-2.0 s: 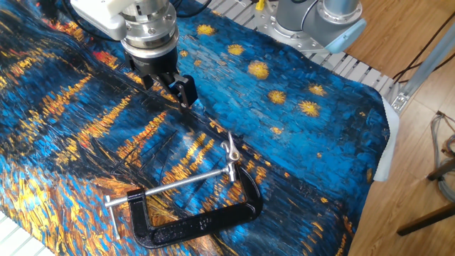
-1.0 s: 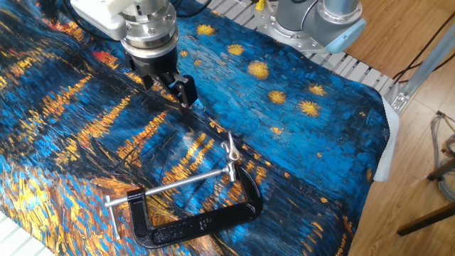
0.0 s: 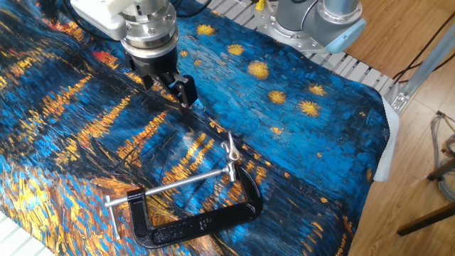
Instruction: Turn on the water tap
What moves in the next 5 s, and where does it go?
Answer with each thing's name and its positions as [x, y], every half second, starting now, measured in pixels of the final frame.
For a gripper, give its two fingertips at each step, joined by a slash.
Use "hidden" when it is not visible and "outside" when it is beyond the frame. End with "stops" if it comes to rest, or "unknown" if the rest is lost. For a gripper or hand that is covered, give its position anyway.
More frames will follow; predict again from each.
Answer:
gripper: [182, 107]/[151, 86] [164, 103]/[163, 103] [152, 112]/[151, 111] [160, 114]/[160, 114] [186, 123]/[185, 122] [213, 128]/[213, 127] [221, 122]/[221, 122] [223, 116]/[223, 116] [238, 111]/[237, 110] [244, 118]/[244, 118] [242, 120]/[242, 119]

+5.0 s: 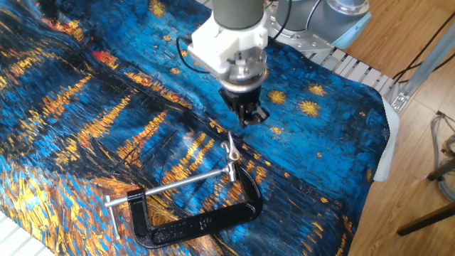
silver water tap with lever handle: [231, 156] [231, 156] [231, 156] [230, 156] [229, 158] [229, 160] [229, 161] [230, 165] [232, 169] stops
gripper: [246, 124]/[245, 124] [244, 133]/[243, 133] [239, 136]/[238, 135] [233, 138]/[233, 137] [226, 141]/[226, 141] [220, 148]/[220, 148] [219, 154]/[219, 153] [221, 159]/[220, 159] [222, 163]/[222, 162] [217, 157]/[217, 156] [209, 137]/[209, 137]

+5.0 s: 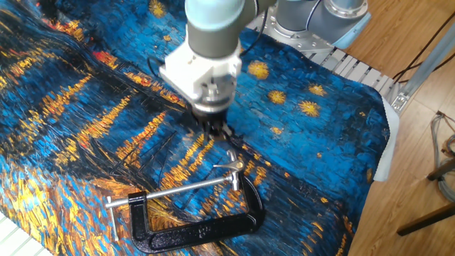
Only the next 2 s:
gripper: [209, 138]/[209, 138] [205, 119]/[205, 119] [204, 124]/[204, 124] [205, 117]/[205, 117] [211, 100]/[211, 100]

